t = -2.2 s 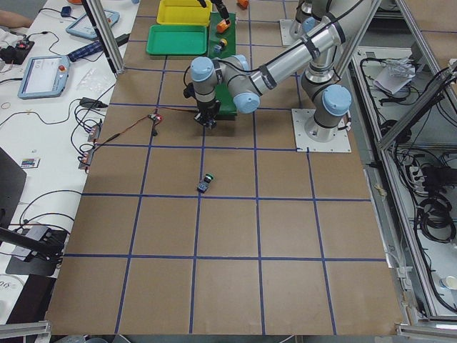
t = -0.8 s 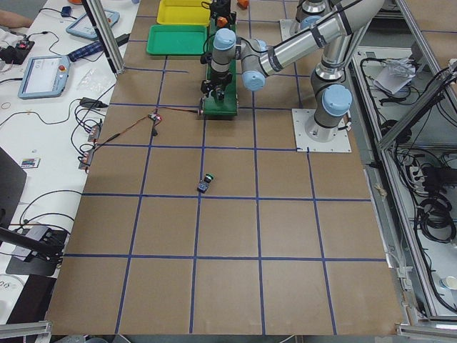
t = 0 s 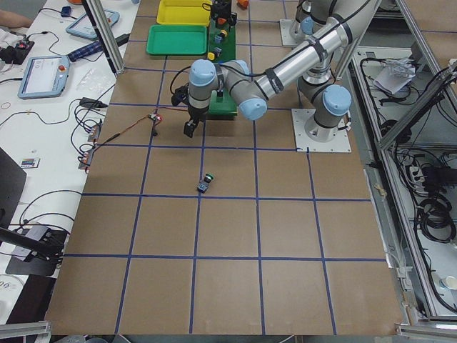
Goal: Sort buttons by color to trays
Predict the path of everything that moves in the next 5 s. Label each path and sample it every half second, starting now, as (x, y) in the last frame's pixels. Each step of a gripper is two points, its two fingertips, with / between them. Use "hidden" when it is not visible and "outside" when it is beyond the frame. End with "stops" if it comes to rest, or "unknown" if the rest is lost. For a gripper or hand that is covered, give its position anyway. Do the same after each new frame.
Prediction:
green push button: (220, 89) (220, 85) (220, 81) (220, 78) (220, 75) (220, 73) (221, 71) hidden hidden hidden hidden
green push button with wide body: (205, 184) (205, 184) (205, 184) (204, 184) (204, 184) (199, 170) (195, 149) (204, 128) (212, 107) (218, 90) (218, 89)
yellow push button: (221, 36) (221, 33) (221, 32) (213, 23) (203, 11) (198, 10) (197, 15) (194, 15) (192, 16) stops
yellow push button: (214, 54) (214, 51) (214, 48) (214, 45) (214, 42) (215, 40) (215, 39) hidden hidden hidden hidden
orange cylinder: (222, 20) hidden hidden hidden (224, 6) (228, 5) (233, 5) (235, 5) stops
robot's left gripper: (191, 158)/(203, 143) (190, 182)/(206, 171) (196, 193)/(213, 182) (195, 191)/(212, 180) (197, 187)/(206, 181) (196, 182)/(204, 177) (188, 146)/(196, 143) (191, 110)/(199, 108) (205, 94)/(213, 92) (215, 92)/(222, 90) (202, 82)/(216, 76)
robot's right gripper: (230, 33)/(218, 29) (230, 35)/(219, 31) (227, 35)/(221, 33) (217, 27)/(212, 25) (204, 11)/(199, 10) (202, 8)/(197, 7) (205, 8)/(196, 6) (216, 7)/(204, 5) (225, 17)/(212, 16) (227, 23)/(213, 22) (227, 25)/(213, 24)

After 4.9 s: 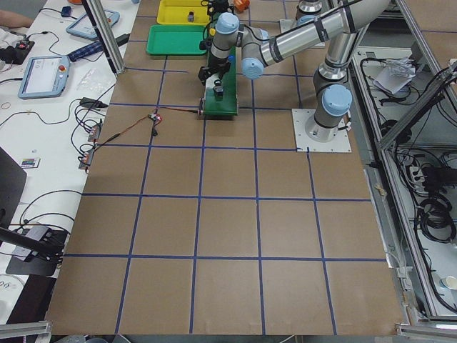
green push button: hidden hidden (221, 54) (221, 53) (221, 51) (221, 49) (221, 47) (221, 44) (221, 42) (221, 39) (222, 37)
green push button with wide body: (218, 89) (218, 87) (218, 84) (218, 81) (219, 78) (219, 75) (219, 72) (219, 69) (219, 66) (219, 63) (219, 60)
robot's left gripper: (204, 85)/(219, 79) (195, 65)/(206, 52) (200, 55)/(204, 40) stops
robot's right gripper: (227, 25)/(213, 24) (227, 27)/(213, 26) (223, 28)/(216, 27) (208, 17)/(200, 15) (203, 9)/(196, 9) (208, 10)/(198, 10) (218, 3)/(203, 2) (226, 14)/(211, 14) (227, 22)/(212, 22) stops

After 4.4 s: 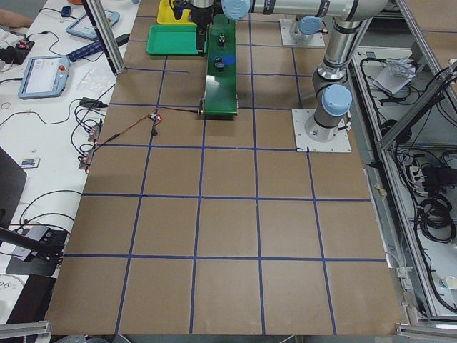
green push button: (221, 40) (222, 37) (222, 35) (222, 33) (222, 31) (221, 29) (219, 27) (216, 26) (203, 31) (189, 36) (189, 36)
green push button with wide body: (219, 64) (219, 61) (219, 58) (219, 56) (219, 55) (219, 52) (220, 50) (220, 47) (220, 45) (220, 42) (220, 39)
robot's right gripper: (228, 24)/(213, 25) (227, 25)/(212, 25) (227, 25)/(212, 25) (227, 26)/(213, 26) (230, 29)/(215, 28) (230, 30)/(216, 30) (223, 30)/(218, 30) (210, 26)/(205, 25) (193, 32)/(188, 32) (200, 27)/(186, 27) (220, 13)/(205, 15)

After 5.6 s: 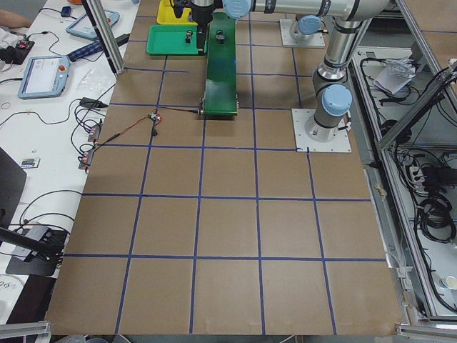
green push button with wide body: (220, 36) (220, 34) (220, 32) (221, 31) (222, 29) (222, 27) hidden hidden (190, 26) (193, 29) (198, 32)
robot's right gripper: (228, 21)/(213, 21) (231, 26)/(216, 27) (231, 28)/(217, 28) (230, 29)/(216, 30) (228, 29)/(214, 29) (225, 28)/(216, 28) (211, 19)/(205, 18) (196, 9)/(190, 8) (192, 26)/(185, 25) (199, 24)/(185, 23) (209, 3)/(193, 2)

